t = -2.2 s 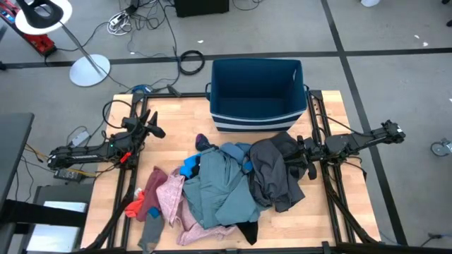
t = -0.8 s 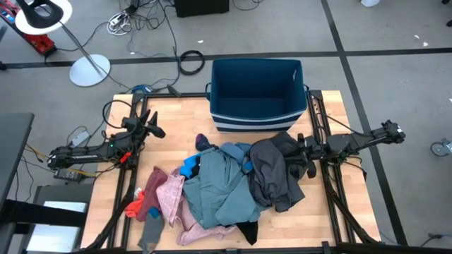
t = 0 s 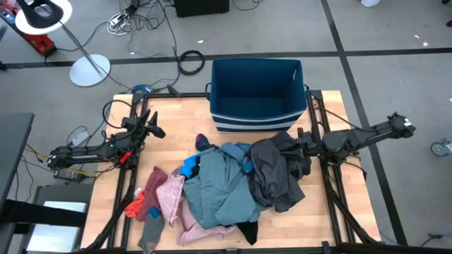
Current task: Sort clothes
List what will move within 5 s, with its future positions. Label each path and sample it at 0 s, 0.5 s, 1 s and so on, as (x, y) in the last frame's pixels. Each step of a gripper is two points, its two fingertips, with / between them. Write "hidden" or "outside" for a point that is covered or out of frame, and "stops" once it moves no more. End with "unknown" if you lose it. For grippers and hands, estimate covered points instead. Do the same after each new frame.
dark gray garment: (277, 171) (277, 171) (277, 171) (277, 171) (277, 171) (277, 171) (278, 172) (275, 164) (267, 149) (243, 119) (238, 84)
robot's right gripper: (279, 154)/(279, 151) (272, 148)/(272, 148) (269, 162)/(269, 162) (274, 168)/(275, 167) (268, 170)/(277, 165) (264, 179)/(274, 172) (267, 177)/(268, 176) (264, 163)/(264, 163) (252, 130)/(253, 130) (243, 89)/(243, 89) (248, 38)/(248, 38)

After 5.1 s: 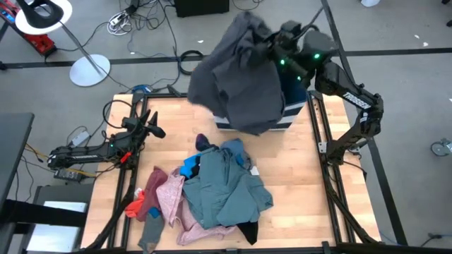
dark gray garment: (239, 76) (252, 65) (260, 69) (258, 92) (258, 99) stops
robot's left gripper: (151, 110)/(157, 112) (151, 110)/(157, 112) (151, 110)/(157, 112) (151, 110)/(157, 112) (151, 110)/(157, 112) (151, 110)/(157, 112) (151, 110)/(157, 112) (151, 110)/(157, 112) (153, 111)/(159, 113) (170, 122)/(173, 126) (171, 129)/(172, 136)
robot's right gripper: (251, 27)/(252, 26) outside (266, 37)/(266, 36) (259, 74)/(260, 74) (261, 97)/(261, 97) (259, 100)/(261, 99) (259, 95)/(266, 91) (268, 83)/(274, 80) (273, 108)/(278, 104) (263, 143)/(269, 138) (253, 171)/(260, 166)

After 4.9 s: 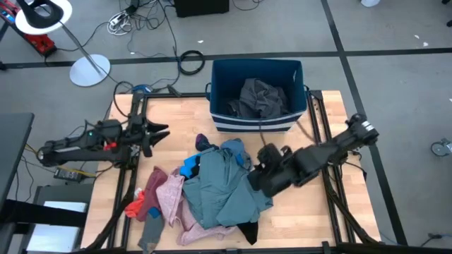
teal garment: (225, 190) (225, 190) (225, 190) (226, 190) (232, 191) (233, 193) (234, 193) (234, 191) (234, 191) (235, 183) (237, 160)
robot's left gripper: (170, 127)/(171, 133) (181, 138)/(181, 146) (199, 162)/(196, 170) (209, 171)/(207, 179) (221, 176)/(221, 179) (232, 170)/(232, 170) (233, 162)/(233, 162) (233, 152)/(233, 152) (233, 151)/(233, 151) (236, 133)/(236, 133) (226, 75)/(226, 75)
robot's right gripper: (255, 167)/(261, 162) (257, 176)/(264, 172) (275, 170)/(279, 166) (283, 168)/(286, 164) (283, 169)/(285, 164) (283, 168)/(285, 164) (283, 168)/(285, 164) (279, 166)/(281, 162) (270, 165)/(271, 160) stops

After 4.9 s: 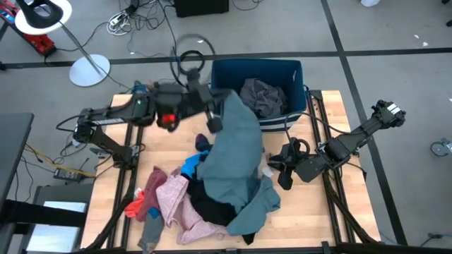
teal garment: (237, 165) (236, 139) (239, 146) (239, 152) (239, 156) (239, 157) (239, 157) (239, 157) (239, 157) (241, 157) (244, 154)
robot's left gripper: (230, 88)/(230, 89) (223, 47)/(223, 47) (247, 67)/(248, 68) (238, 73)/(243, 81) (235, 75)/(240, 86) (223, 84)/(228, 94) (197, 104)/(203, 115) (190, 131)/(196, 139) (200, 129)/(204, 136) (214, 131)/(214, 131) (232, 102)/(232, 102)

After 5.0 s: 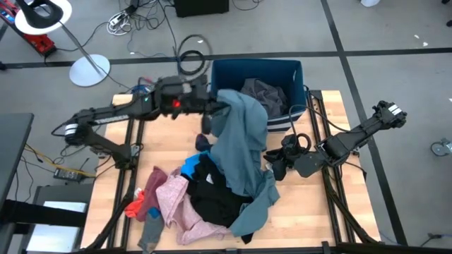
teal garment: (244, 154) (247, 132) (249, 128) (253, 137) (255, 143) stops
robot's left gripper: (232, 102)/(232, 102) (248, 36)/(248, 36) (247, 60)/(247, 60) (246, 94)/(246, 94) (244, 95)/(247, 99) (236, 88)/(240, 95) (229, 106)/(231, 114) (235, 143)/(236, 153) (218, 150)/(219, 157) (205, 154)/(206, 160) (203, 153)/(204, 160)
robot's right gripper: (264, 156)/(266, 153) (263, 158)/(265, 155) (256, 163)/(259, 160) (257, 161)/(259, 158) (257, 161)/(259, 158) (266, 156)/(268, 152) (278, 151)/(281, 148) (286, 148)/(289, 145) (288, 147)/(290, 144) (284, 147)/(290, 141) (266, 151)/(273, 141)

